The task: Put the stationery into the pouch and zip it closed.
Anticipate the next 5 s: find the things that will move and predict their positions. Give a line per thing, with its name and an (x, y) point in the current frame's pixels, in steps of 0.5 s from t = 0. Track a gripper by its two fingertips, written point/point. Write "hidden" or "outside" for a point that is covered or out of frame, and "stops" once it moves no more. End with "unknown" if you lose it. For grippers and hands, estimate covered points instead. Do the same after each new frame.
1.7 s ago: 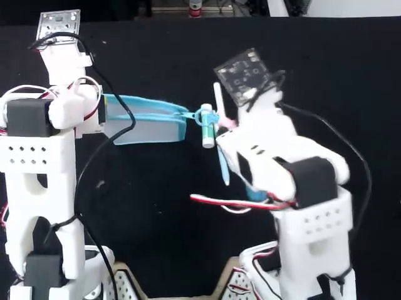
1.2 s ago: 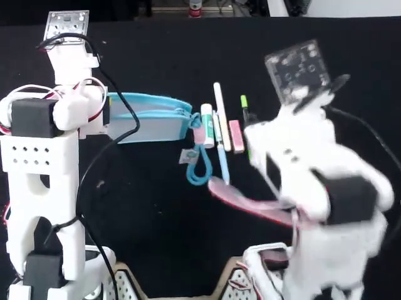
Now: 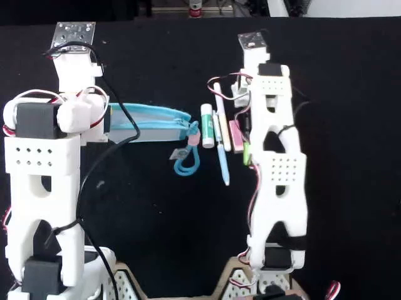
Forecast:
green and black highlighter: (247, 131) hidden hidden hidden (264, 194) (266, 184) (241, 150) (195, 120) hidden hidden hidden
right gripper: (244, 109)/(259, 109) (253, 109)/(264, 109) (258, 119)/(266, 119) (256, 145)/(264, 143) (254, 170)/(263, 167) (255, 158)/(264, 154) (232, 125)/(246, 118) (188, 104)/(208, 95) (174, 108)/(191, 95) (159, 111)/(175, 96) (184, 120)/(200, 108)

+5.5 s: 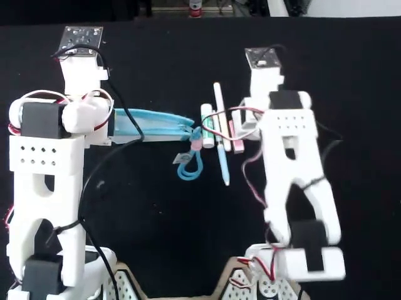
pink eraser: (236, 136) (241, 143) (248, 152) (255, 161) (258, 167) (236, 157) (190, 134) (156, 118) (148, 121) (154, 118) (163, 113)
left gripper: (108, 130)/(108, 122) (108, 130)/(108, 123) (108, 131)/(108, 123) (108, 131)/(108, 124) (108, 131)/(108, 124) (109, 131)/(109, 124) (109, 131)/(109, 124) (109, 132)/(109, 124) (110, 133)/(110, 125) (111, 132)/(111, 125) (116, 132)/(116, 125)
right gripper: (237, 133)/(258, 130) (238, 139)/(256, 136) (243, 147)/(259, 144) (248, 155)/(262, 152) (251, 161)/(265, 158) (228, 152)/(242, 146) (177, 130)/(191, 119) (141, 112)/(155, 99) (133, 115)/(146, 102) (141, 112)/(154, 101) (152, 108)/(165, 98)

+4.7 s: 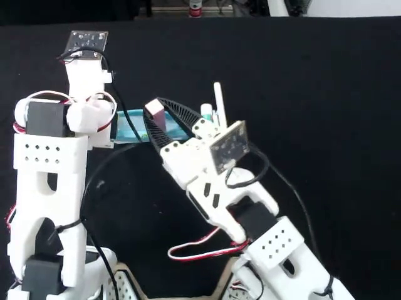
blue mesh zipper pouch: (154, 126) (158, 122) (159, 124) (159, 124) (158, 122) (157, 126) (156, 127) (157, 128) (157, 128) (156, 128) (135, 127)
pink eraser: (157, 115) (166, 112) (167, 114) (167, 116) (165, 112) (151, 125) (145, 130) (145, 130) (144, 131) (143, 131) (123, 127)
left gripper: (111, 132)/(111, 124) (118, 133)/(118, 125) (120, 134)/(120, 126) (120, 134)/(120, 126) (117, 133)/(117, 125) (115, 133)/(115, 125) (115, 133)/(115, 126) (115, 133)/(115, 126) (115, 134)/(115, 126) (114, 134)/(114, 126) (92, 132)/(92, 124)
right gripper: (144, 109)/(157, 98) (155, 107)/(169, 98) (156, 109)/(170, 99) (156, 111)/(169, 101) (152, 109)/(166, 97) (184, 106)/(205, 91) (216, 111)/(240, 103) (221, 115)/(243, 112) (216, 110)/(236, 107) (218, 107)/(238, 105) (216, 107)/(234, 105)

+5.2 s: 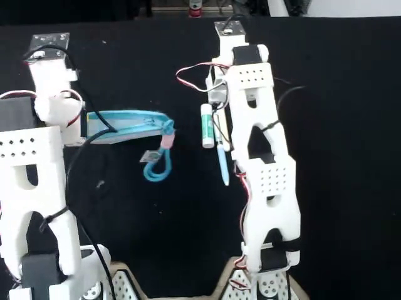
blue mesh zipper pouch: (125, 126) (110, 128) (105, 129) (107, 129) (109, 129) (111, 129) (111, 129) (115, 128) (118, 129) (118, 129) (121, 128)
pink eraser: (113, 126) (99, 126) (95, 126) (96, 126) (98, 127) (100, 127) (100, 127) (101, 128) stops
green and white glue stick: (207, 126) (208, 126) (210, 126) (223, 132) (240, 140) (250, 143) (264, 148) hidden hidden (323, 184) (266, 149)
light blue pen: (221, 148) (222, 148) (223, 148) (227, 152) (232, 158) (235, 158) (236, 158) (236, 161) (236, 161) (236, 161) hidden
white pen: (222, 117) hidden hidden hidden hidden (244, 112) stops
left gripper: (81, 131)/(81, 123) (65, 134)/(65, 126) (60, 134)/(60, 127) (63, 134)/(63, 127) (66, 135)/(66, 127) (68, 135)/(68, 127) (68, 135)/(68, 127) (71, 135)/(71, 127) (74, 135)/(74, 128) (75, 136)/(75, 128) (78, 134)/(78, 127)
right gripper: (214, 107)/(232, 105) (205, 112)/(225, 109) (203, 119)/(222, 114) (214, 126)/(232, 121) (231, 133)/(247, 129) (241, 136)/(255, 132) (256, 140)/(270, 138) (292, 150)/(306, 152) (309, 156)/(322, 161) (313, 163)/(327, 168) (251, 139)/(274, 133)

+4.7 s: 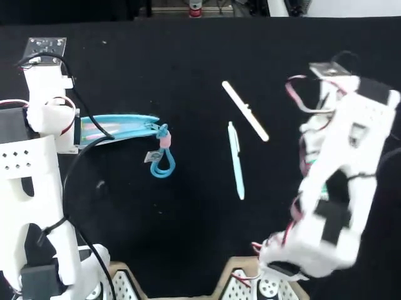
blue mesh zipper pouch: (118, 129) (123, 127) (154, 131) (157, 131) (157, 132) (157, 132) (157, 132) (156, 132) (153, 132) (150, 132) (148, 132)
pink eraser: (103, 129) (104, 127) (137, 127) hidden hidden (145, 127) hidden hidden hidden hidden hidden
green and white glue stick: (323, 184) (228, 126) (179, 126) (159, 119) (157, 127) (152, 131) (143, 131) (142, 131) (139, 131) (136, 130) (135, 130)
light blue pen: (236, 161) hidden (236, 161) (236, 161) (236, 161) (236, 161) (236, 161) (243, 163) (261, 168) (279, 174) (289, 179)
left gripper: (76, 136)/(76, 128) (80, 134)/(80, 126) (111, 133)/(111, 126) (114, 132)/(114, 125) (114, 133)/(114, 125) (114, 133)/(114, 125) (114, 133)/(114, 125) (113, 132)/(113, 125) (110, 132)/(110, 124) (107, 132)/(107, 124) (105, 131)/(105, 124)
right gripper: (316, 167)/(331, 172) (208, 120)/(236, 106) (162, 120)/(179, 104) (143, 113)/(159, 97) (146, 126)/(164, 108) (185, 130)/(209, 112) (232, 131)/(257, 122) (240, 144)/(264, 139) (256, 147)/(275, 144) (273, 149)/(286, 149) (283, 154)/(293, 155)

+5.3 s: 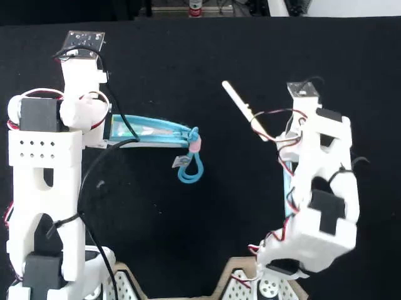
light blue pen: (288, 182) (290, 177) (263, 148) (183, 123) (160, 129) (165, 150) (172, 156) (177, 156) (179, 160) (187, 192) (195, 224)
right gripper: (284, 158)/(293, 160) (286, 152)/(296, 154) (256, 112)/(273, 107) (187, 101)/(204, 88) (156, 104)/(171, 94) (153, 114)/(171, 99) (163, 123)/(180, 107) (165, 143)/(190, 119) (141, 157)/(163, 131) (146, 147)/(157, 134) (174, 149)/(187, 139)

